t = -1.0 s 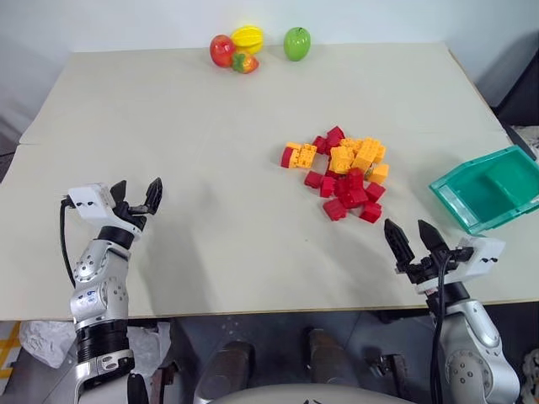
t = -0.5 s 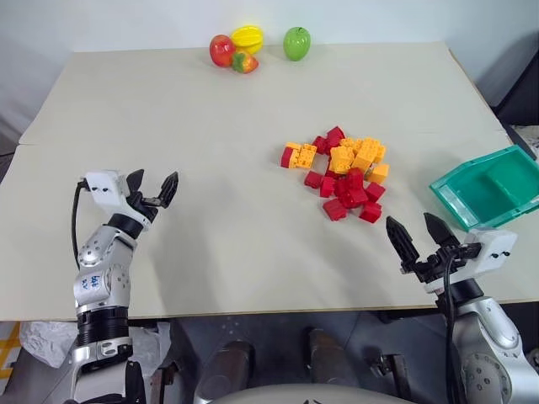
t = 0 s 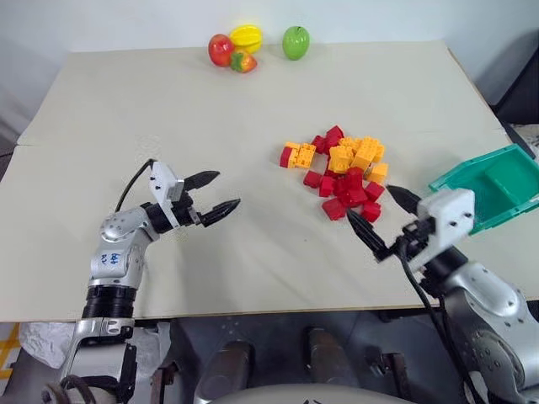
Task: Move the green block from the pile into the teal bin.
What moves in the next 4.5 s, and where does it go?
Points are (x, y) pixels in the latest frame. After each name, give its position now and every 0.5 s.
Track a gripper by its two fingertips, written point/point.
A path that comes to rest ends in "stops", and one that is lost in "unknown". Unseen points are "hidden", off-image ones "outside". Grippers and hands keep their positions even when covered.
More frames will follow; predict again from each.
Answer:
green block: hidden hidden hidden hidden (392, 166) (390, 165) (384, 163) (398, 166) (441, 175) (483, 185)
long yellow block: (365, 154) hidden (364, 141) (372, 102) (383, 103) (381, 102) (378, 101) (376, 100) (380, 100) (383, 100)
long yellow block: (340, 158) (336, 158) hidden (363, 154) (374, 155) (372, 154) (366, 151) stops
yellow block: (375, 150) hidden (368, 146) (416, 141) (426, 146) (423, 146) hidden hidden hidden (427, 144)
small yellow block: (376, 173) (376, 168) (372, 166) hidden (407, 178) (405, 177) (403, 176) (402, 176) (405, 176) (409, 177)
left gripper: (220, 173)/(240, 199) (248, 174)/(256, 210) (245, 162)/(256, 199) (243, 158)/(256, 195) (248, 162)/(260, 199) (255, 165)/(265, 201) (252, 165)/(263, 202) (259, 165)/(270, 202) (278, 160)/(289, 197) (298, 154)/(309, 192)
right gripper: (347, 210)/(387, 185) (307, 157)/(341, 143) (330, 162)/(345, 143) (358, 165)/(379, 145) (400, 176)/(416, 162) (388, 169)/(418, 144) (374, 172)/(389, 149) (388, 169)/(406, 150) (430, 165)/(455, 147) (472, 161)/(504, 143)

